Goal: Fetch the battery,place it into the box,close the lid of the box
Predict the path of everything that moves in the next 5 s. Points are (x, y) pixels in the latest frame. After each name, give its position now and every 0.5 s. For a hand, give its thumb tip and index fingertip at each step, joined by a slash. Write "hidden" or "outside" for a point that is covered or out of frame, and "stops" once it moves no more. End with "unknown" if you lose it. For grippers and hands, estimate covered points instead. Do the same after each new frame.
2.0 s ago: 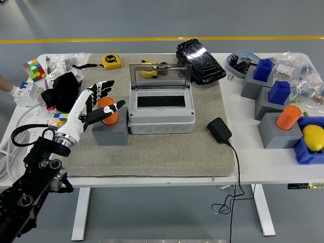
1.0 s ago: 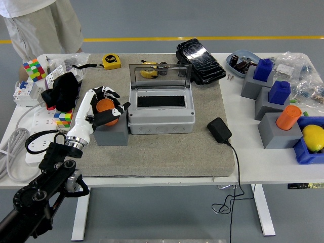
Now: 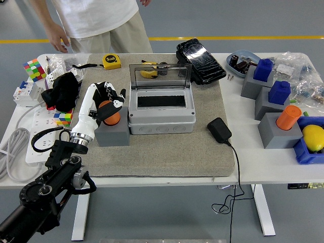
black and white robot hand: (124, 90)/(116, 98) (126, 91)/(117, 99) (126, 91)/(118, 99) (127, 91)/(119, 98) (127, 90)/(119, 96) (129, 92)/(121, 95) (131, 95)/(123, 89) (133, 98)/(123, 84) (136, 103)/(124, 85) (138, 106)/(126, 90) (138, 102)/(126, 97)
human hand on the left: (68, 45)/(66, 52) (86, 35)/(84, 40) (91, 33)/(89, 38) (83, 35)/(82, 41) stops
human hand on the right: (141, 2)/(144, 6) (195, 36)/(199, 41) (191, 38)/(196, 42) (186, 36)/(188, 40) (184, 37)/(186, 40) stops

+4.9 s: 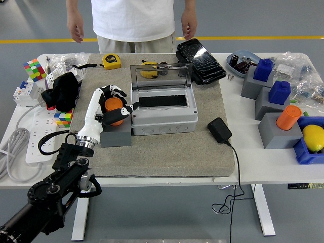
orange cylindrical battery: (114, 111) (113, 112) (123, 101) (160, 94) (171, 100) (163, 96) (161, 100) (164, 103) stops
light grey box with transparent hinged lid: (164, 100) (164, 100) (164, 100) (164, 100) (164, 101) (164, 101) (164, 101) (164, 102) (164, 103) (164, 103) (165, 108)
black and white robot hand: (139, 104)/(126, 96) (133, 95)/(124, 101) (147, 88)/(139, 96) (189, 100)/(181, 89) (192, 116)/(191, 99) (181, 111)/(182, 93) (181, 111)/(188, 94) (192, 110)/(201, 82) (192, 85)/(191, 56) (188, 97)/(185, 65) (194, 113)/(189, 83)
human hand on the left: (83, 35)/(82, 41) (83, 36)/(82, 42) (77, 34)/(76, 39) (102, 19)/(100, 24) (104, 21)/(103, 25) (105, 21)/(103, 25) (106, 22)/(105, 26) (106, 22)/(104, 27) (106, 24)/(104, 28) stops
human hand on the right: (184, 35)/(186, 39) (177, 34)/(179, 38) (174, 40)/(183, 57) (180, 76)/(194, 95) (181, 78)/(195, 96) (181, 79)/(196, 96) (181, 79)/(196, 96) (181, 80)/(196, 96) stops

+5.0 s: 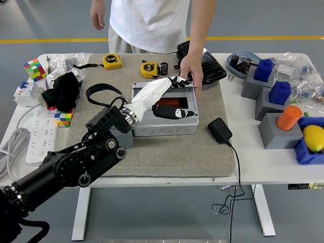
black and white robot hand: (194, 113)/(189, 83) (194, 130)/(189, 100) (146, 84)/(137, 66) (92, 63)/(83, 54) (81, 56)/(71, 48) (81, 54)/(71, 45) (84, 58)/(75, 50) (84, 58)/(74, 50) (88, 62)/(79, 54) stops
human hand on the left: (104, 25)/(102, 29) (90, 23)/(89, 29) (30, 34)/(34, 37) outside outside outside outside outside outside outside outside

